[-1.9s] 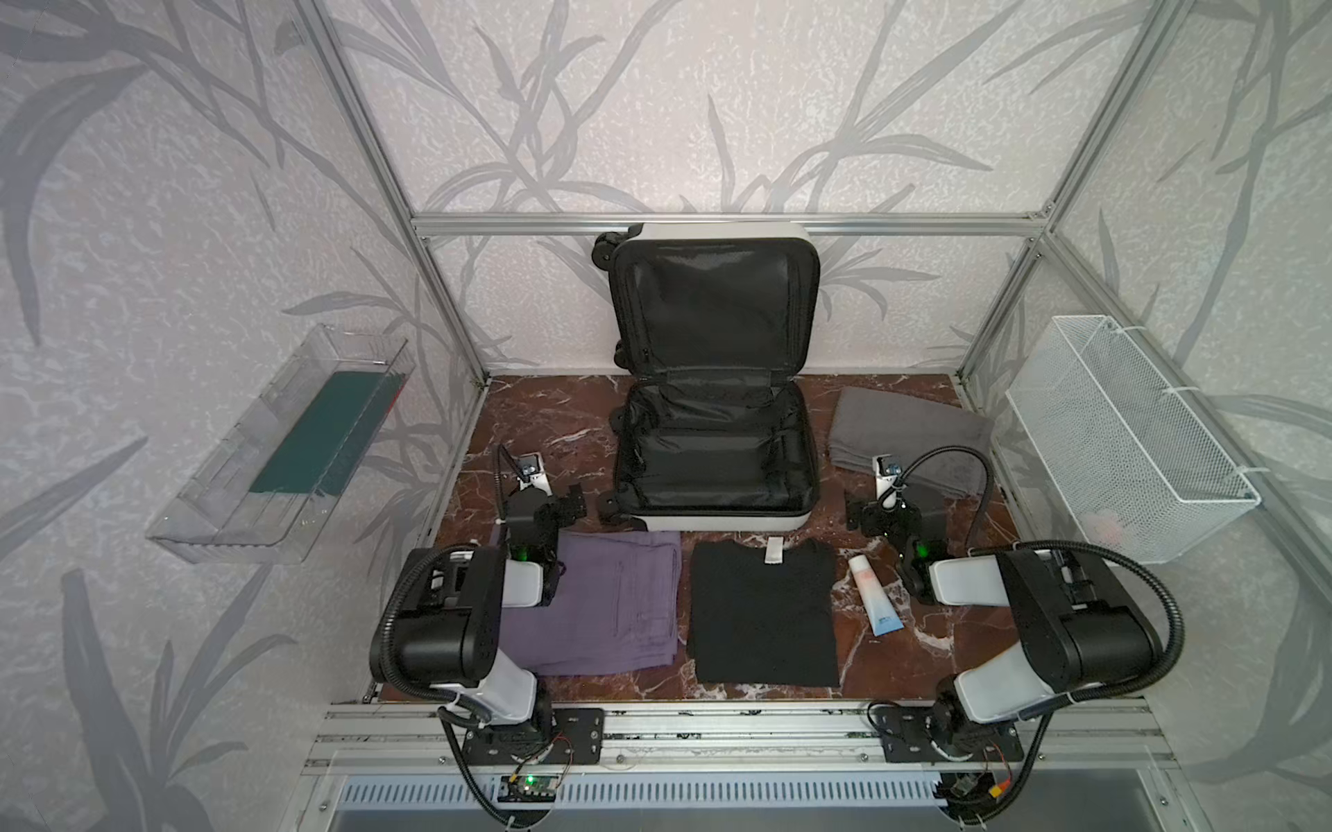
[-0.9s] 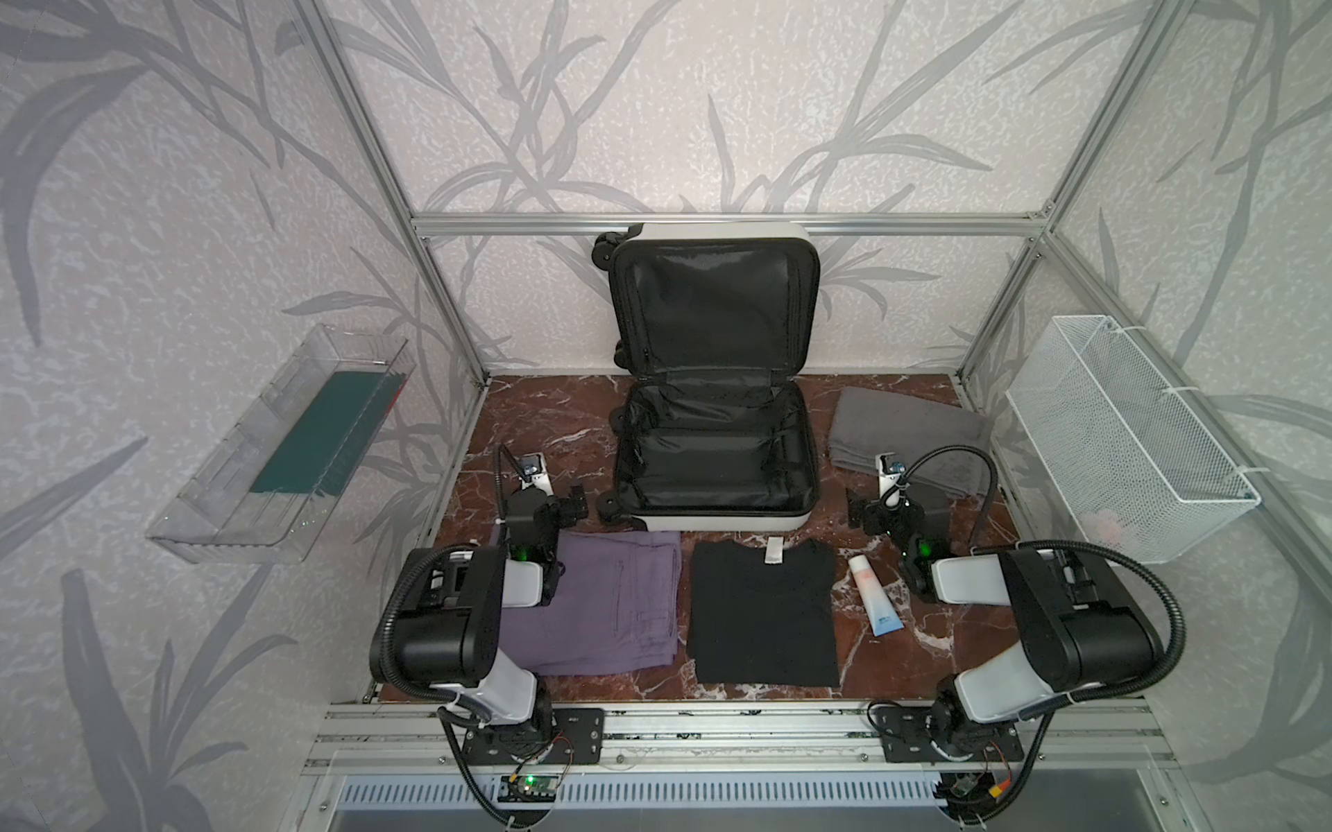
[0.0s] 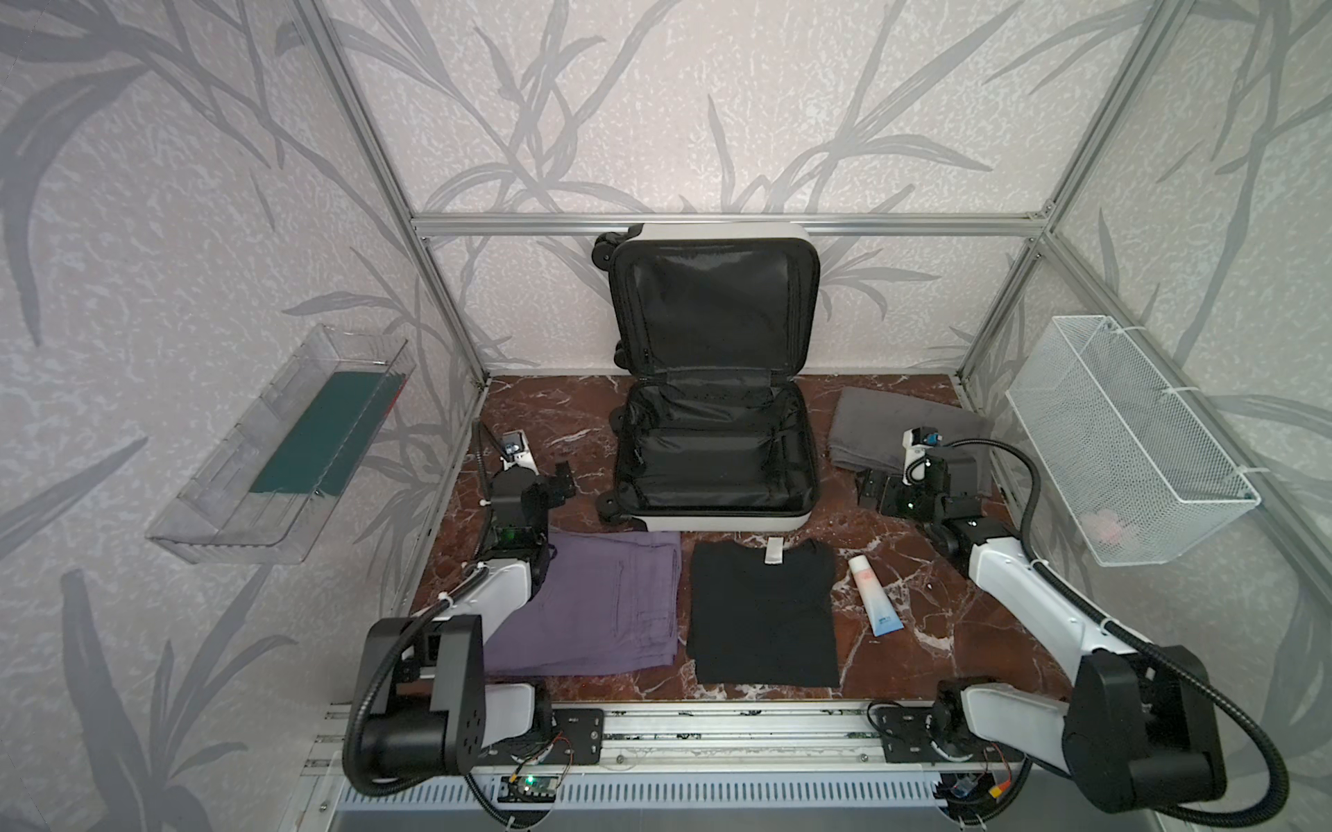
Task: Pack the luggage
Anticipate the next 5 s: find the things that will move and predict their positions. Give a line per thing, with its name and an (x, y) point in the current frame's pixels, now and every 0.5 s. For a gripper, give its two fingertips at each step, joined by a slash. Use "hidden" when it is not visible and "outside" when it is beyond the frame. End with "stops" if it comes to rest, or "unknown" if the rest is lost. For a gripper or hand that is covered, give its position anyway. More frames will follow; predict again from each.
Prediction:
white and blue tube: (876, 597) (876, 597) (876, 597) (876, 597) (876, 597) (866, 591) (859, 562) (830, 505) (760, 464) (739, 462) (726, 455)
left gripper: (566, 464)/(572, 493) (589, 433)/(597, 468) (629, 456)/(635, 505) (647, 447)/(653, 493) (656, 439)/(662, 483) (660, 439)/(666, 480) (673, 445)/(676, 485) (697, 460)/(701, 497) (741, 478)/(737, 503) (739, 471)/(735, 496) (726, 458)/(720, 480)
right gripper: (860, 474)/(860, 501) (866, 501)/(864, 530) (847, 535)/(851, 564) (845, 551)/(866, 572) (849, 564)/(868, 572) (855, 557)/(868, 564) (857, 529)/(866, 537) (835, 472)/(841, 480) (764, 431)/(772, 439) (743, 427)/(751, 435) (732, 423)/(741, 431)

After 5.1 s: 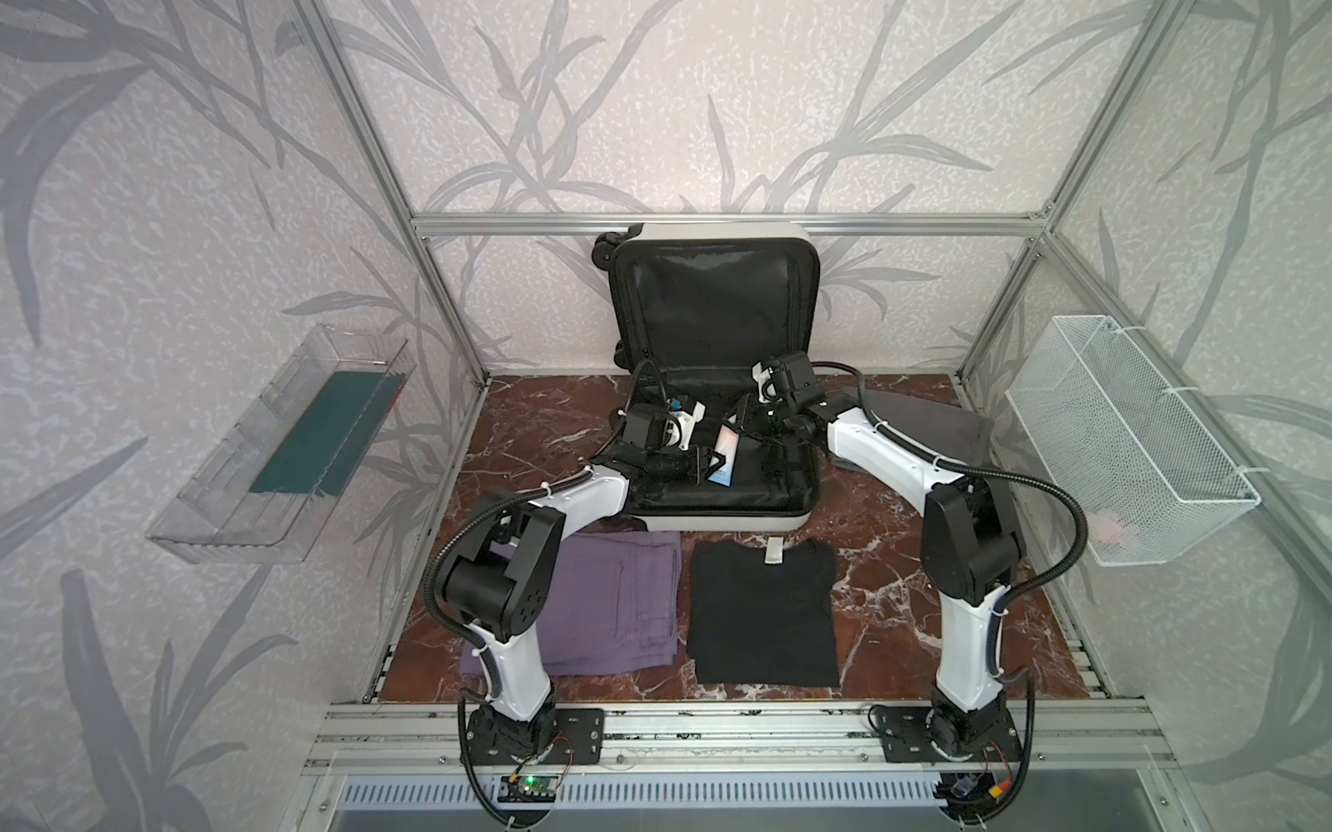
left gripper: (722, 456)/(716, 476) (712, 447)/(706, 466) (708, 443)/(701, 462) (701, 431)/(697, 449) (690, 419)/(689, 445) (706, 412)/(701, 433) (725, 421)/(714, 437) (749, 439)/(737, 451) (760, 437)/(747, 453) (730, 416)/(728, 445) (716, 537)/(712, 566)
right gripper: (730, 422)/(739, 431) (720, 422)/(728, 431) (716, 426)/(724, 435) (718, 420)/(728, 439) (738, 418)/(742, 441) (756, 426)/(759, 451) (796, 431)/(798, 458) (818, 437)/(820, 466) (818, 445)/(820, 474) (826, 480)/(826, 514) (839, 555)/(837, 587)

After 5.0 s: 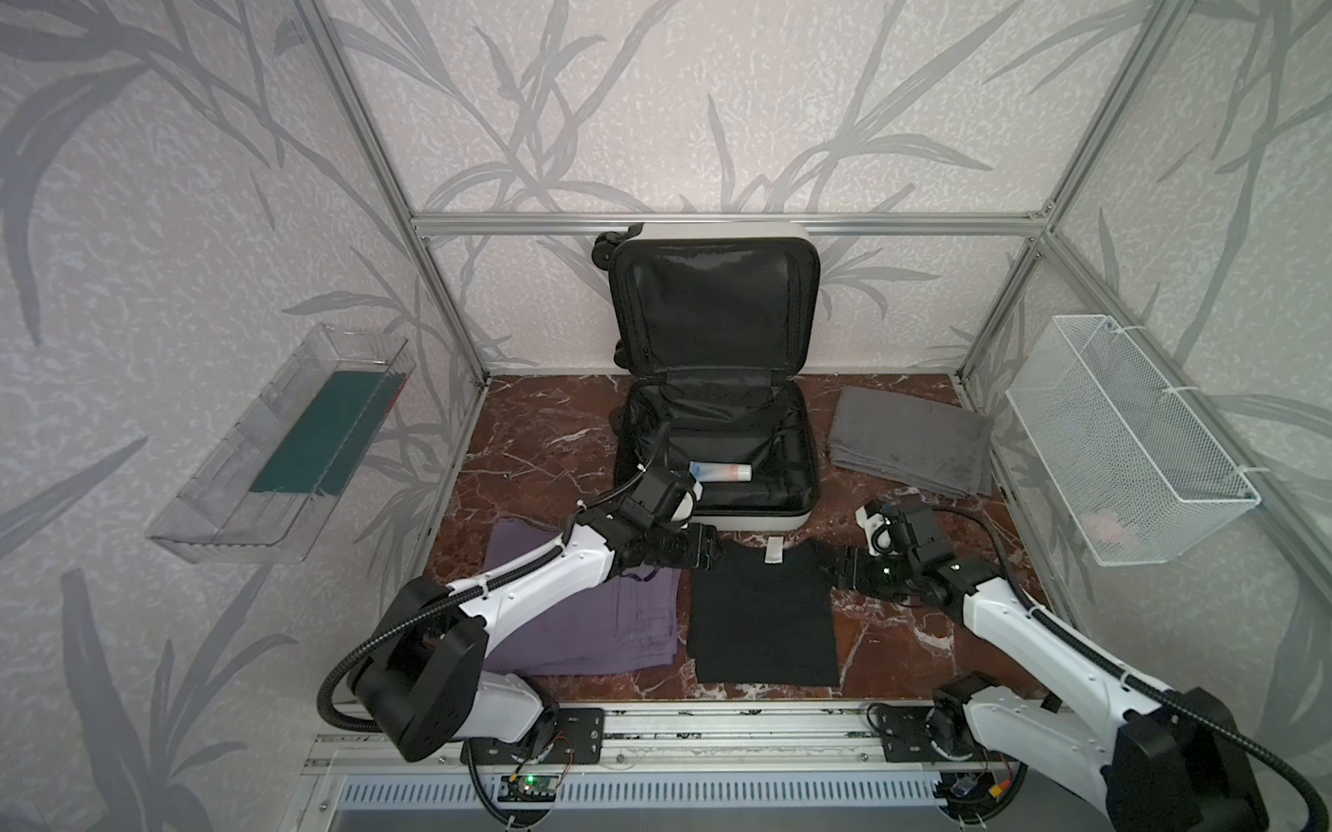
folded black T-shirt: (764, 612) (764, 612) (764, 612) (765, 612) (768, 612) (772, 590) (774, 553) (730, 433) (714, 445) stops
left gripper: (716, 537)/(712, 566) (720, 557)/(714, 584) (716, 570)/(710, 597) (725, 574)/(719, 598) (727, 582)/(722, 597) (725, 568)/(721, 577) (722, 537)/(720, 547) (689, 414)/(687, 424) (681, 420)/(679, 431) stops
right gripper: (839, 555)/(837, 587) (822, 570)/(826, 597) (816, 574)/(822, 601) (813, 577)/(819, 600) (817, 583)/(820, 597) (823, 567)/(825, 576) (828, 535)/(830, 545) (778, 410)/(780, 420) (756, 420)/(758, 431) stops

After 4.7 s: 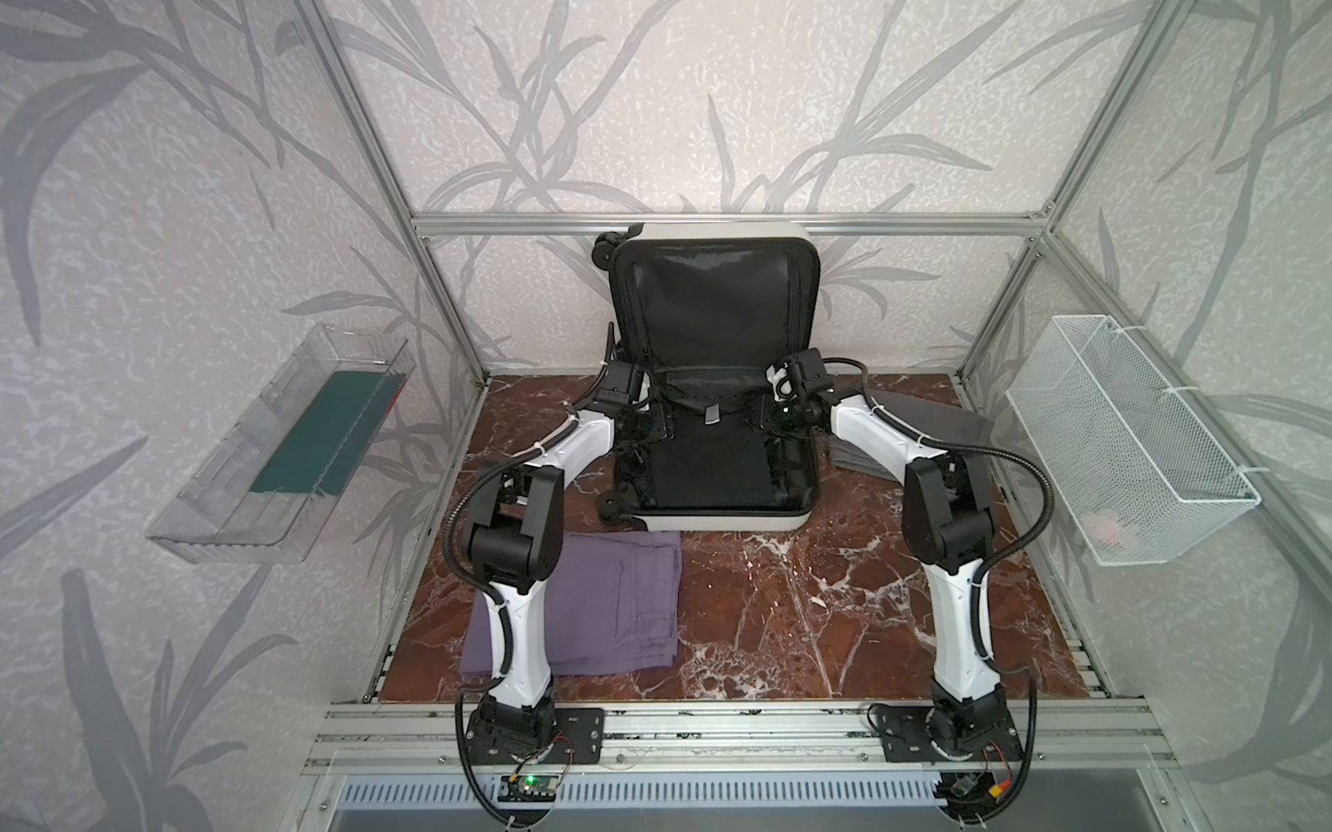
folded purple garment: (579, 601) (579, 601) (579, 601) (579, 601) (579, 601) (579, 601) (579, 601) (602, 600) (675, 600) (726, 605) (726, 605)
left gripper: (672, 424)/(670, 435) (678, 424)/(674, 439) (684, 424)/(678, 442) (674, 407)/(671, 431) (652, 437)/(655, 467) (626, 476)/(632, 512) (626, 485)/(632, 519) (629, 485)/(635, 518) (629, 497)/(635, 530) (634, 533)/(636, 562) (645, 562)/(641, 582)
right gripper: (753, 416)/(756, 426) (752, 418)/(756, 433) (752, 420)/(757, 440) (760, 421)/(766, 447) (716, 513)/(725, 543) (689, 606)/(701, 632) (668, 602)/(677, 617) (680, 598)/(683, 606) (755, 598)/(757, 606) (807, 603)/(809, 612) (805, 603)/(807, 612)

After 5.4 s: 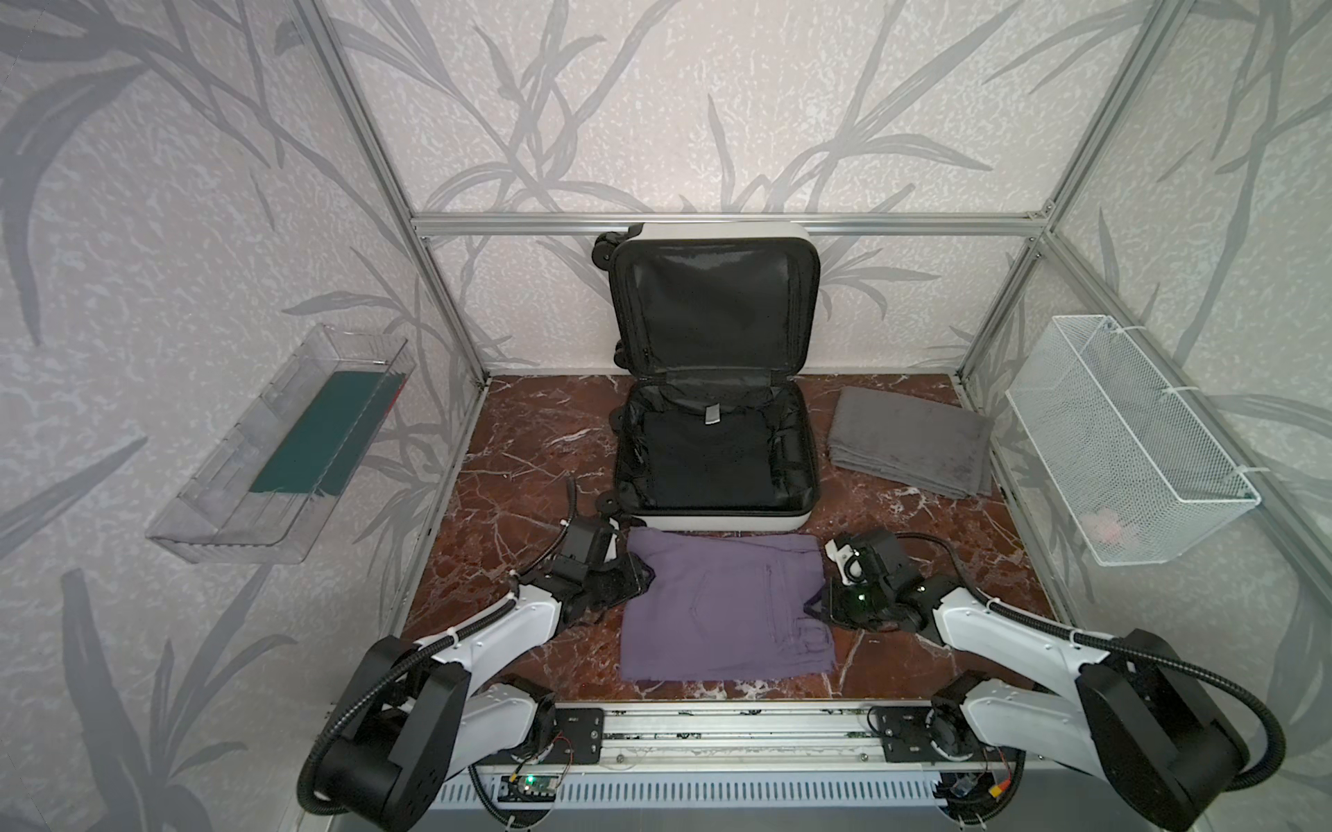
folded purple garment: (726, 605) (733, 605) (727, 558) (723, 496) (720, 433) (714, 443) stops
left gripper: (653, 570)/(649, 580) (656, 560)/(653, 568) (650, 507)/(648, 515) (651, 449)/(649, 458) (653, 393)/(651, 404) (656, 404)/(654, 414) (660, 396)/(657, 409) (664, 372)/(665, 393) (674, 399)/(668, 414) (674, 384)/(668, 400) (680, 402)/(672, 417)
right gripper: (805, 603)/(807, 612) (812, 605)/(814, 614) (808, 560)/(810, 568) (797, 493)/(800, 502) (783, 420)/(785, 428) (772, 427)/(775, 435) (768, 412)/(772, 423) (782, 393)/(785, 414) (760, 456)/(766, 466) stops

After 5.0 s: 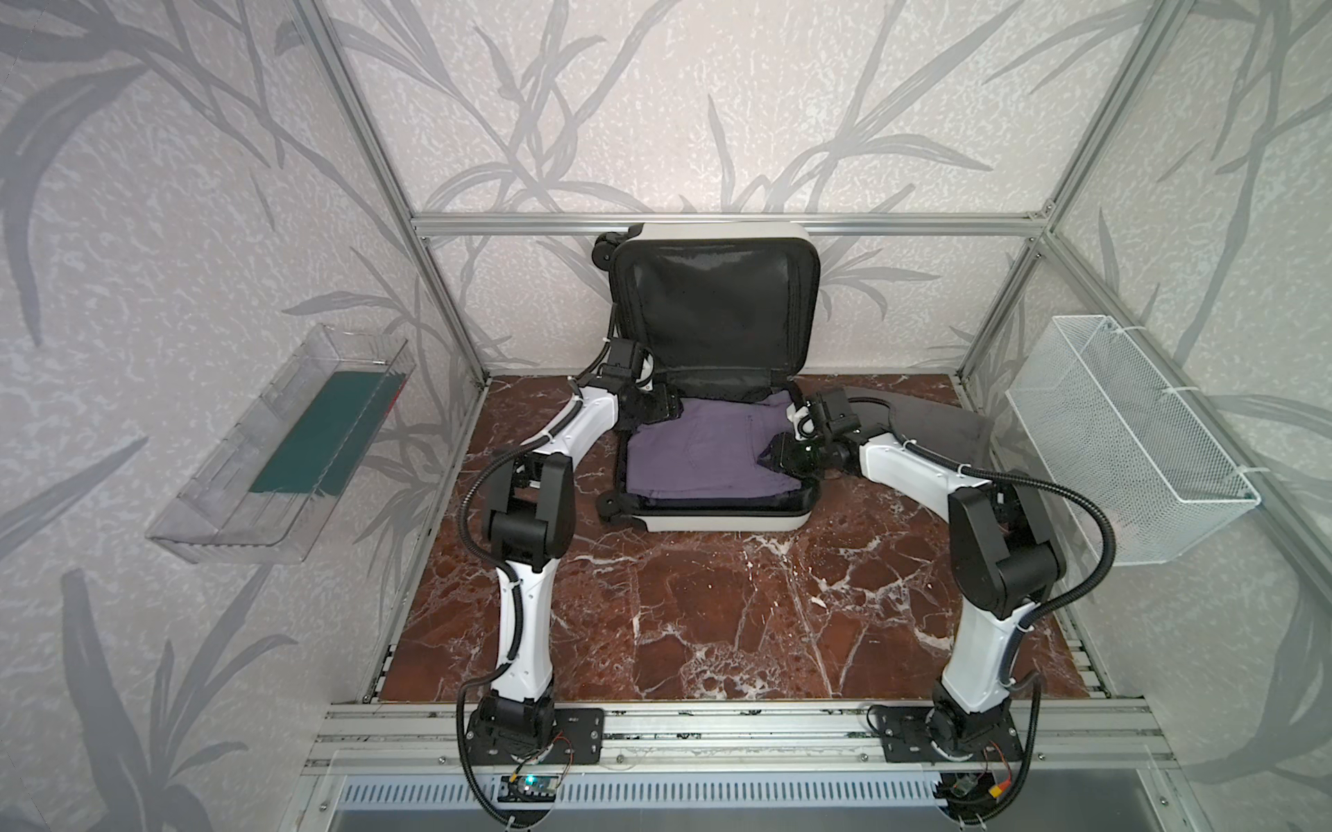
folded grey towel: (909, 439) (909, 439) (909, 439) (909, 440) (909, 442) (915, 468) (926, 510) (930, 532) (928, 545) (912, 568) (882, 587)
left gripper: (681, 404)/(672, 418) (701, 372)/(699, 398) (701, 401)/(696, 430) (695, 428)/(687, 456) (692, 438)/(684, 467) (691, 439)/(681, 470) (689, 440)/(679, 474) (687, 449)/(677, 484) (685, 456)/(674, 491) stops
right gripper: (760, 456)/(766, 466) (802, 427)/(812, 444) (843, 424)/(860, 442) (858, 433)/(884, 448) (865, 436)/(900, 449) (872, 467)/(913, 479) (880, 507)/(928, 528) (881, 519)/(931, 542) (875, 525)/(925, 545) (861, 551)/(911, 572) (832, 573)/(883, 594)

